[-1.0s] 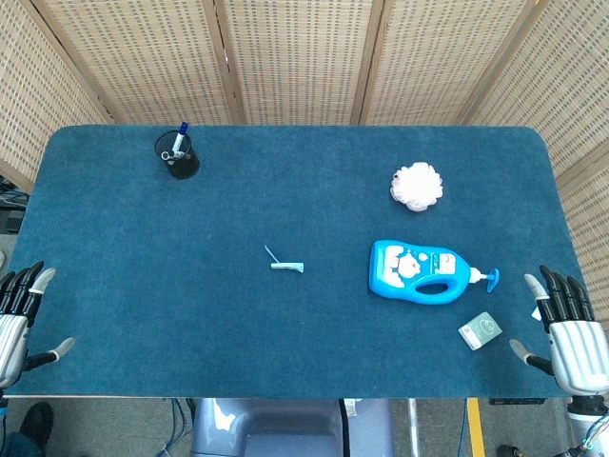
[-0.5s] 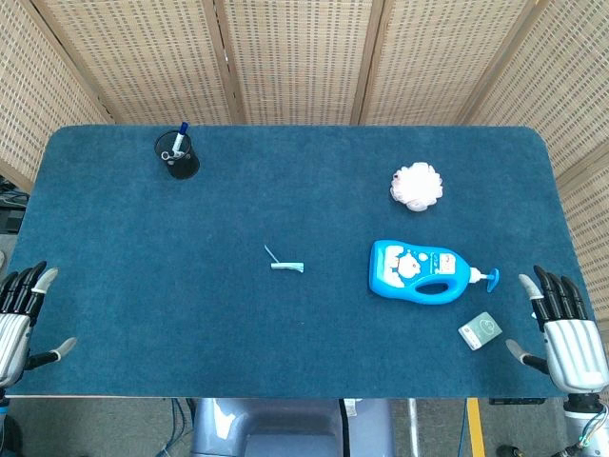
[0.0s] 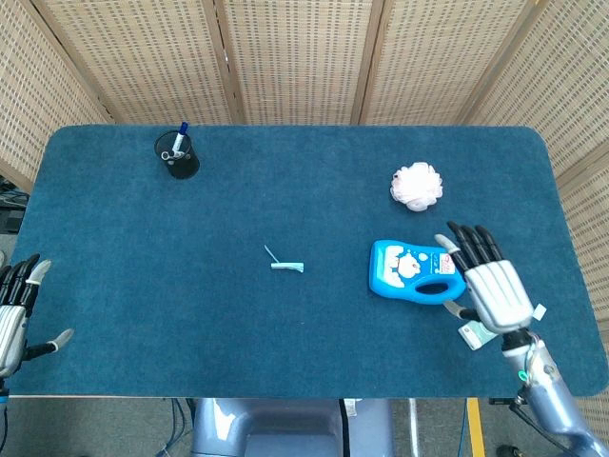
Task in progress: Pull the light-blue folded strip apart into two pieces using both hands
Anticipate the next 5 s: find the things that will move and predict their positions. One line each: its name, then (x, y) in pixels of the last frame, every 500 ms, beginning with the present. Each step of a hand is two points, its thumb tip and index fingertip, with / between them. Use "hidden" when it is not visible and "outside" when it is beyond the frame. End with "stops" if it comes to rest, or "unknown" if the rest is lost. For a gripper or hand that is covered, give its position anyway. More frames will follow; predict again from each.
left robot hand: (71, 331)/(50, 261) (69, 323)/(46, 253) (68, 320)/(44, 251) (67, 318)/(43, 250) (65, 317)/(41, 249) (65, 316)/(40, 248) (69, 311)/(47, 243) (103, 287)/(95, 222) (196, 270)/(205, 233) (240, 261)/(245, 244) (256, 263)/(261, 248)
right robot hand: (445, 302)/(437, 236) (359, 260)/(348, 216) (316, 269)/(303, 234) (300, 275)/(288, 246) (297, 275)/(286, 252) (298, 271)/(290, 259) (296, 268)/(290, 258) (295, 261)/(289, 251) (304, 263)/(300, 254) (303, 264)/(300, 256) (302, 267)/(299, 259)

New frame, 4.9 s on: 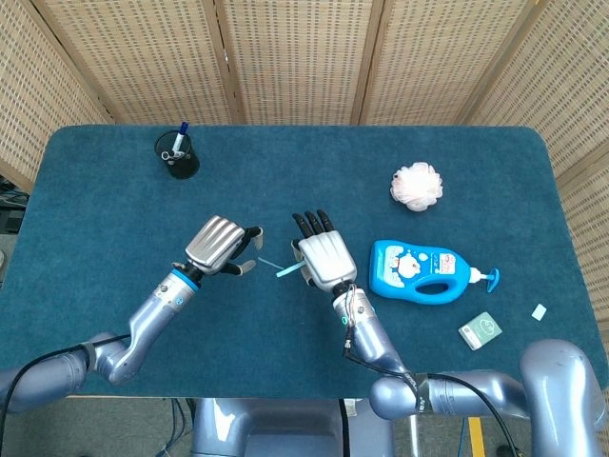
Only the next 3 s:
light-blue folded strip: (291, 268) (292, 268) (295, 267) (296, 266) (306, 262) (303, 268) (293, 266)
thin light-blue paper piece: (270, 264) (271, 260) (273, 263) (272, 262) (240, 253) (206, 250) (203, 250)
left robot hand: (254, 263)/(260, 247) (263, 263)/(266, 251) (266, 263)/(268, 256) (266, 263)/(267, 258) (233, 256)/(232, 252) (186, 254)/(193, 221) (140, 248)/(135, 186)
right robot hand: (302, 268)/(299, 259) (303, 267)/(300, 258) (305, 266)/(303, 257) (306, 265)/(304, 256) (316, 261)/(313, 252) (312, 267)/(309, 256) (335, 263)/(324, 209)

